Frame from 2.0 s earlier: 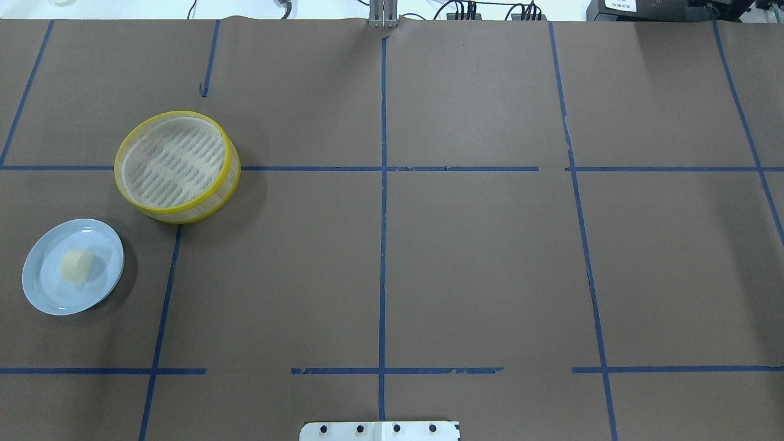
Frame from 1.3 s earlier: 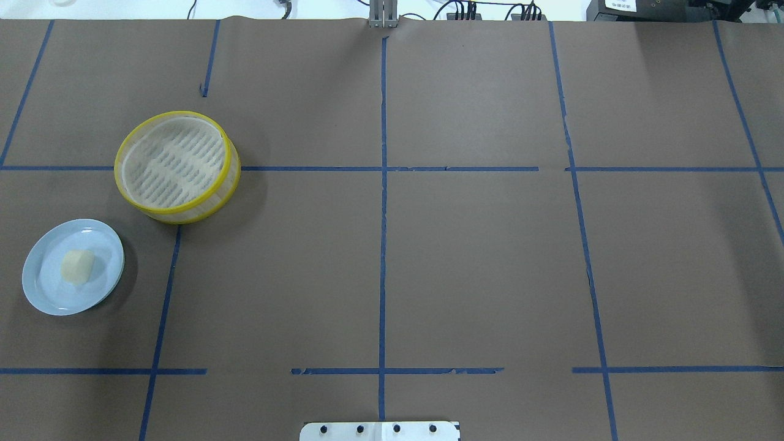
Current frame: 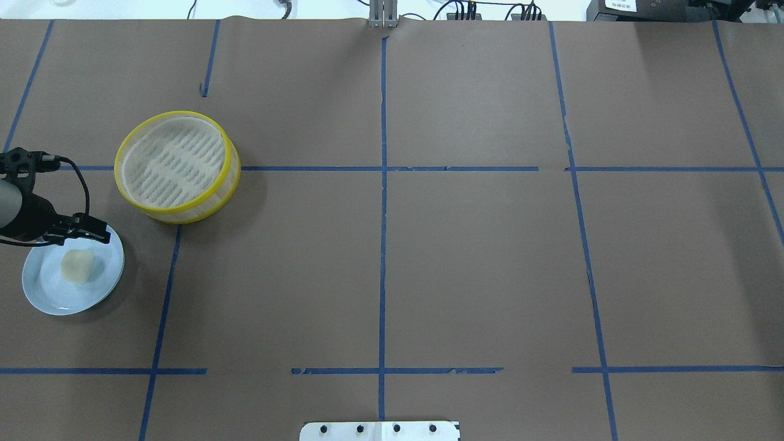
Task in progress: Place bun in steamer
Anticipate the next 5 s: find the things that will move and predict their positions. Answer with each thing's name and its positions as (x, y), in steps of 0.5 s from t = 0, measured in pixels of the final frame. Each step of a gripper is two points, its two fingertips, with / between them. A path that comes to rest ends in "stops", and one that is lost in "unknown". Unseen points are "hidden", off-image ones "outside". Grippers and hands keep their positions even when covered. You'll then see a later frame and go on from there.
white bun: (77, 266) (77, 266) (77, 266) (77, 266) (83, 245) (89, 223) (126, 183) (175, 136) (173, 142) (172, 154) (172, 162)
robot's left gripper: (64, 240)/(107, 238) (66, 254)/(109, 255) (64, 261)/(103, 262) (67, 263)/(99, 264) (83, 262)/(90, 262) (90, 234)/(94, 234) (144, 166)/(148, 166) (175, 142)/(178, 142) (170, 147)/(173, 147) (168, 154)/(181, 154) (168, 157)/(186, 157)

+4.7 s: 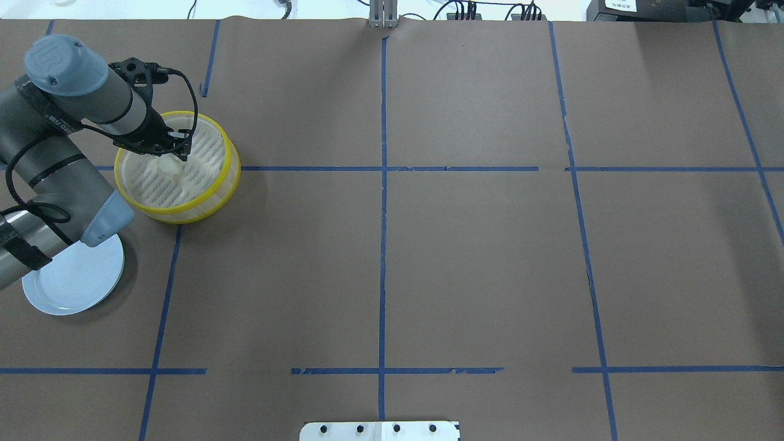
robot's left gripper: (168, 156)/(184, 156) (166, 157)/(188, 157) (164, 157)/(190, 157) (159, 155)/(194, 155) (127, 122)/(169, 121) (2, 115)/(49, 123) outside outside outside outside outside

